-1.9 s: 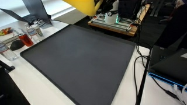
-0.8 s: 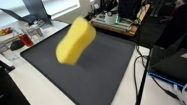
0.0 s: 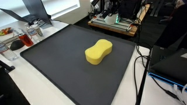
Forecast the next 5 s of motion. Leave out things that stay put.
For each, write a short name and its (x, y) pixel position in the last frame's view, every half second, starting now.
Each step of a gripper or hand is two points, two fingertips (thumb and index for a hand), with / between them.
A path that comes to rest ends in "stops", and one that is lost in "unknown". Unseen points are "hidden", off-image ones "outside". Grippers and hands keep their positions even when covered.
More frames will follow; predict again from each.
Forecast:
gripper: (93, 6)/(103, 17) (95, 8)/(110, 14) (93, 10)/(110, 14) (86, 11)/(102, 17) (100, 19)/(115, 26) (105, 28)/(120, 37) (109, 40)/(123, 50) (115, 39)/(127, 49) (118, 35)/(130, 44) (123, 29)/(135, 37) (120, 26)/(134, 31)

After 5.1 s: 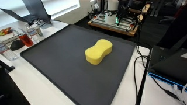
white ring VR controller: hidden hidden hidden hidden hidden (185, 10) (186, 22) hidden hidden hidden hidden
human hand: outside outside (176, 4)/(174, 6) (173, 5)/(170, 8) (175, 8)/(172, 11) (179, 14)/(174, 18) (182, 25)/(175, 28) (185, 33)/(180, 37) (186, 39)/(186, 43) outside outside
gripper: (119, 26)/(132, 30) (110, 21)/(122, 23) (100, 17)/(112, 17) (97, 17)/(108, 17) (91, 17)/(101, 15) (84, 22)/(94, 19) (79, 27)/(89, 24) (73, 33)/(84, 29) (66, 37)/(79, 34) (70, 45)/(85, 39) (78, 51)/(92, 43)

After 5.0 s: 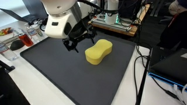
human hand: outside outside outside outside outside (179, 5)/(177, 8) (182, 8)/(180, 10) (186, 11)/(184, 14) outside (179, 5)/(177, 8) (179, 5)/(176, 7)
gripper: (78, 51)/(92, 43) (84, 53)/(98, 44) (89, 53)/(103, 45) (97, 48)/(112, 42) (100, 39)/(115, 38) (97, 35)/(110, 36) (94, 36)/(104, 36) (96, 39)/(105, 38) (99, 44)/(105, 43) (102, 44)/(103, 44) (103, 41)/(104, 41)

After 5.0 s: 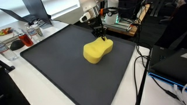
yellow sponge: (98, 50) (88, 36) (78, 20) (68, 3) (63, 4) (81, 33) (91, 34) stops
gripper: (103, 41)/(104, 41) (95, 29)/(96, 30) (88, 12)/(89, 13) outside outside outside outside outside (89, 1)/(99, 10) (93, 10)/(101, 19) (98, 15)/(105, 25)

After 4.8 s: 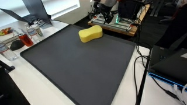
white ring VR controller: hidden hidden hidden hidden hidden hidden hidden (177, 25) (166, 21) (159, 14) (154, 6)
human hand: (179, 5)/(177, 8) (179, 5)/(177, 8) (179, 5)/(177, 8) (179, 6)/(177, 8) (179, 6)/(177, 9) (178, 7)/(176, 9) (182, 20)/(179, 23) (175, 24)/(169, 31) (160, 19)/(154, 26) (155, 13)/(149, 17) (153, 5)/(147, 8)
gripper: (96, 14)/(104, 23) (101, 17)/(107, 26) (103, 21)/(109, 29) (102, 23)/(109, 31) (97, 22)/(105, 32) (89, 25)/(98, 34) (79, 25)/(89, 32) (74, 28)/(82, 31) (67, 26)/(74, 28) (64, 26)/(70, 25) (65, 26)/(69, 24)

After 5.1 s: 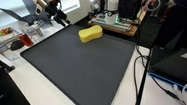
white ring VR controller: (153, 4) hidden hidden hidden hidden hidden hidden hidden hidden (168, 2) (164, 6)
human hand: (152, 3)/(147, 5) outside outside outside outside outside outside outside outside (164, 2)/(159, 4) (161, 4)/(155, 8)
gripper: (65, 26)/(69, 24) (68, 25)/(72, 22) (73, 24)/(77, 21) (78, 24)/(82, 21) (81, 22)/(85, 20) (84, 20)/(87, 18) (81, 15)/(84, 13) (83, 11)/(86, 11) (87, 16)/(90, 17) (86, 22)/(90, 23) (84, 27)/(87, 28)

